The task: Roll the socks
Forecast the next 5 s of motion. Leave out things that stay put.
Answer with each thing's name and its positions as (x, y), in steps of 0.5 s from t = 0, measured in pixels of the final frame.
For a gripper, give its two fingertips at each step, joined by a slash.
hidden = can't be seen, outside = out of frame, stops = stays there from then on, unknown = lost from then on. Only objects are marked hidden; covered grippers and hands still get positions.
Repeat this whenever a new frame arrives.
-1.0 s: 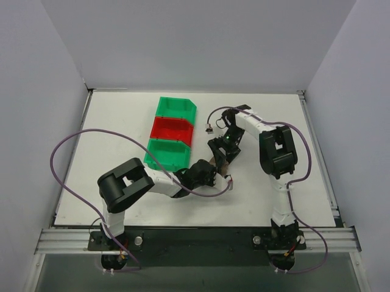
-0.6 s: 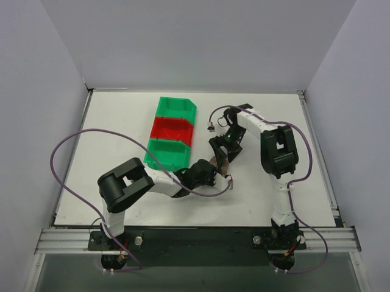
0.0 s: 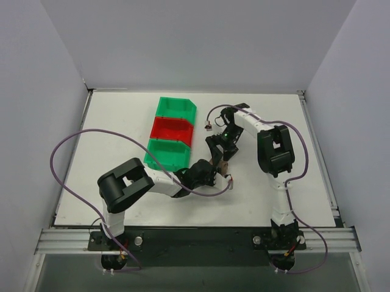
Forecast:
brown rolled socks: (219, 165) (219, 165) (217, 164) (215, 161) (207, 148) (191, 138) (177, 149) (171, 153) stops
robot's left gripper: (212, 166)/(212, 171) (211, 166)/(211, 171) (210, 166)/(210, 171) (207, 157)/(208, 175) (193, 142)/(198, 163) (135, 121)/(153, 136) (116, 128)/(136, 138) (104, 129)/(126, 136) (105, 128)/(127, 135) (106, 128)/(128, 136) (113, 131)/(133, 140)
robot's right gripper: (214, 166)/(223, 163) (214, 169)/(216, 169) (214, 169)/(215, 169) (212, 167)/(213, 167) (209, 148)/(211, 148) (183, 139)/(184, 137) (172, 153)/(172, 152) (169, 156)/(170, 155) (167, 163)/(169, 156) (166, 161)/(170, 150) (180, 147)/(189, 127)

